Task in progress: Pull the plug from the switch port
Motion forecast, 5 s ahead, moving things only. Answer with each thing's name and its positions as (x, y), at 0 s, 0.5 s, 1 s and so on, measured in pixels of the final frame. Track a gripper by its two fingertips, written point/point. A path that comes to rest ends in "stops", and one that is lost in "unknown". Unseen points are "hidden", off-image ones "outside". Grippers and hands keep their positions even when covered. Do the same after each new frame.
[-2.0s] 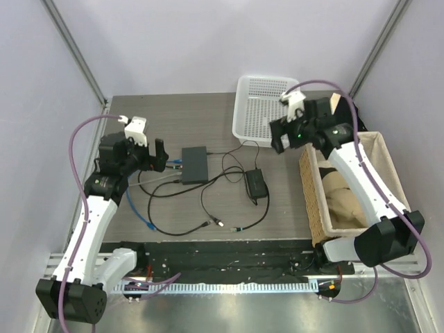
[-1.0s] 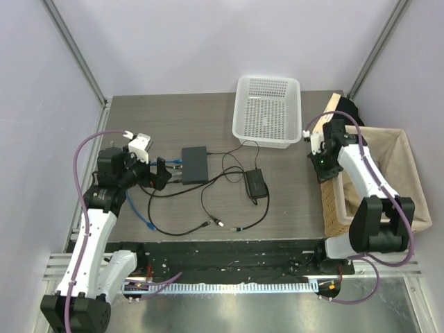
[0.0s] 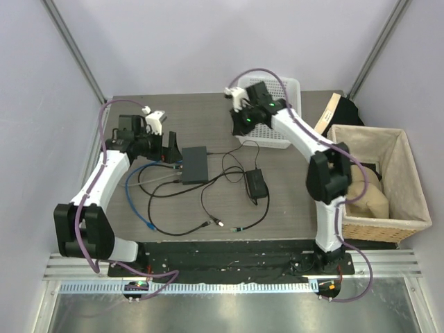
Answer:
black network switch: (195, 165) (195, 165) (195, 165) (195, 165) (196, 166) (202, 177) stops
blue ethernet cable: (130, 179) (130, 179) (130, 179) (130, 179) (130, 179) (132, 193) stops
grey ethernet cable: (135, 185) (135, 185) (135, 185) (135, 185) (136, 185) (141, 194) stops
long black ethernet cable: (198, 186) (198, 186) (198, 186) (198, 186) (198, 186) (202, 194) stops
short black ethernet cable: (151, 221) (151, 221) (151, 221) (151, 221) (151, 222) (155, 235) stops
white perforated plastic basket: (267, 112) (279, 112) (291, 112) stops
robot's left gripper: (163, 153)/(181, 157) (162, 147)/(181, 149) (166, 156)/(184, 155) (174, 145)/(189, 144) (184, 157)/(194, 157) (190, 169)/(199, 169) (189, 153)/(198, 155) (200, 171)/(200, 171) (200, 170)/(201, 170) stops
robot's right gripper: (234, 134)/(234, 134) (230, 124)/(230, 124) (248, 126)/(249, 126) (210, 143)/(218, 140) (210, 151)/(220, 149) (215, 161)/(224, 159) (224, 136)/(237, 130) (232, 135)/(243, 126) (231, 151)/(238, 140) (227, 167)/(229, 158) (222, 168)/(224, 159)

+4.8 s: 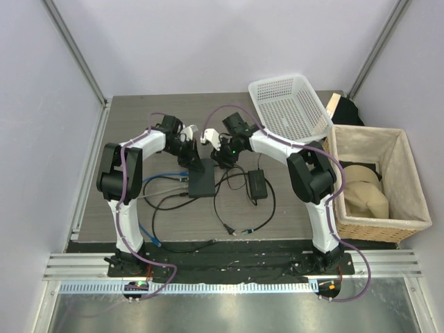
robot's right gripper: (222, 167)/(224, 158) (221, 170)/(223, 159) (217, 169)/(218, 159) (215, 169)/(215, 164) (215, 168)/(215, 166) (217, 167)/(217, 165) (217, 168)/(217, 166) (217, 169)/(217, 167) (218, 167)/(218, 165) (220, 168)/(220, 166) (222, 166)/(222, 164)

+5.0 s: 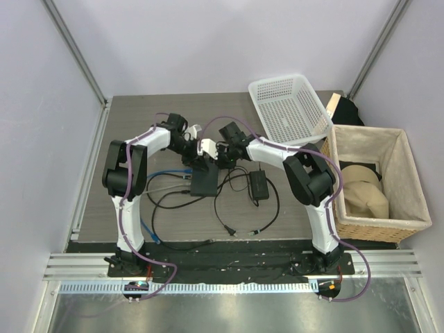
black network switch: (205, 178) (209, 176) (212, 176) (212, 176) (212, 176) (212, 176) (212, 176) (206, 176) (202, 176) (213, 177) (219, 177)
black power adapter with cord: (259, 185) (262, 187) (264, 189) (269, 193) (270, 194) (269, 194) (287, 190) (296, 189) stops
blue ethernet cable: (137, 191) (141, 185) (141, 184) (142, 184) (142, 184) (142, 184) (142, 184) (136, 186) (133, 190) (142, 188) (148, 185)
grey ethernet cable: (143, 192) (146, 187) (146, 186) (146, 186) (146, 186) (146, 186) (146, 186) (142, 189) (140, 193) (149, 189) (154, 185)
long black ethernet cable: (205, 197) (209, 196) (211, 196) (211, 196) (211, 196) (211, 196) (212, 195) (210, 194) (209, 195) (217, 195) (221, 195)
robot's left gripper: (207, 171)/(207, 171) (212, 170)/(212, 170) (214, 170)/(214, 170) (214, 170)/(214, 170) (214, 170)/(214, 170) (213, 170)/(213, 170) (213, 170)/(213, 170) (197, 167)/(207, 166) (179, 175)/(191, 174) (194, 179)/(204, 177) (201, 160)/(211, 158)
robot's right gripper: (222, 166)/(222, 164) (228, 166)/(228, 164) (237, 173)/(237, 171) (253, 167)/(253, 166) (274, 185)/(276, 171) (246, 188)/(253, 173) (272, 183)/(282, 174) (239, 153)/(255, 138) (218, 169)/(229, 165) (213, 164)/(223, 161) (223, 165)/(235, 162)

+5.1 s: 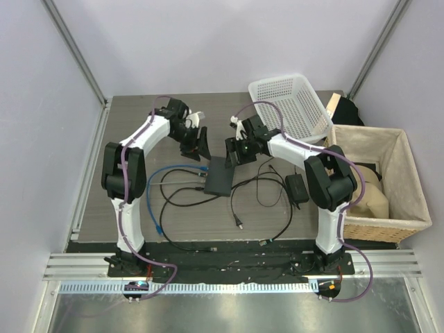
blue ethernet cable: (148, 185) (144, 190) (148, 201) (149, 204) (149, 204) (149, 204) (149, 204) (150, 206) stops
grey ethernet cable: (154, 185) (153, 191) (158, 199) (160, 201) (160, 201) (160, 201) (160, 201) (161, 204) stops
robot's left gripper: (201, 159)/(211, 158) (197, 168)/(207, 166) (197, 171)/(206, 169) (195, 168)/(204, 165) (196, 171)/(203, 168) (197, 171)/(202, 169) (198, 171)/(202, 169) (200, 172)/(203, 171) stops
robot's right gripper: (226, 167)/(237, 164) (220, 162)/(228, 160) (216, 155)/(226, 150) (214, 159)/(216, 157) (217, 170)/(217, 170) stops

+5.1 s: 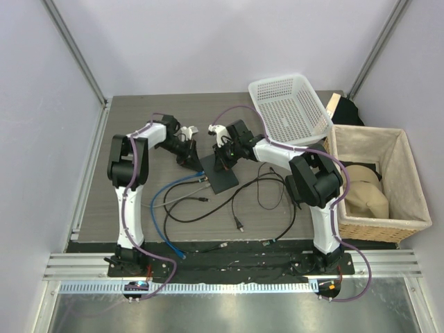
black network switch: (219, 173) (219, 173) (219, 173) (219, 173) (220, 173) (221, 173) (221, 173) (219, 172) (217, 168) (218, 163) (224, 157)
blue ethernet cable: (152, 207) (152, 207) (152, 207) (152, 207) (153, 210) (153, 211) (154, 212) (157, 219) (160, 224) (159, 207) (139, 171)
grey ethernet cable: (162, 205) (162, 205) (162, 205) (162, 205) (164, 206) (165, 206) (165, 207) (167, 210) (169, 211) (171, 208) (172, 203)
long black ethernet cable: (225, 202) (225, 202) (225, 202) (225, 202) (227, 203) (228, 203) (228, 204) (230, 206) (233, 207) (235, 206) (235, 203)
robot's left gripper: (202, 171)/(203, 170) (198, 171)/(203, 169) (199, 174)/(204, 170) (200, 174)/(205, 172) (203, 174)/(205, 174) (203, 174)/(205, 173) (203, 174)/(205, 173) (202, 173)/(203, 172) (197, 183)/(198, 183) (179, 164)/(180, 163) (148, 103)/(149, 103)
robot's right gripper: (216, 169)/(216, 169) (217, 169)/(217, 169) (217, 169)/(217, 169) (217, 169)/(217, 169) (217, 170)/(217, 170) (218, 170)/(218, 170) (218, 170)/(218, 170) (217, 167)/(217, 167) (216, 164)/(216, 164) (218, 159)/(218, 159) (225, 153)/(225, 153)

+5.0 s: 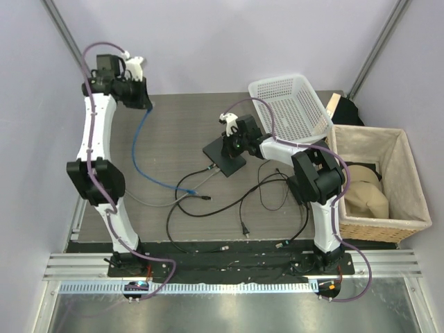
blue ethernet cable: (140, 171) (129, 176) (125, 181) (127, 178) (127, 178) (129, 177) (137, 173) stops
grey ethernet cable: (172, 203) (172, 203) (172, 203) (172, 203) (172, 203) (170, 193) (162, 165) stops
long black ethernet cable: (235, 203) (235, 203) (235, 203) (235, 203) (235, 203) (232, 200) (223, 194) stops
robot's left gripper: (150, 106)/(151, 106) (129, 110)/(130, 111) (133, 132)/(142, 133) (183, 132)/(194, 135) (199, 155)/(199, 155) (212, 155)/(212, 155) (213, 152)/(215, 152) (209, 144)/(216, 143) (211, 155)/(215, 155) (212, 158)/(217, 157) (213, 160)/(216, 158)
robot's right gripper: (225, 153)/(225, 153) (225, 153)/(225, 153) (227, 154)/(227, 154) (235, 147)/(235, 147) (248, 149)/(248, 149) (244, 171)/(244, 171) (242, 176)/(242, 176) (230, 152)/(230, 152) (232, 157)/(232, 157) stops

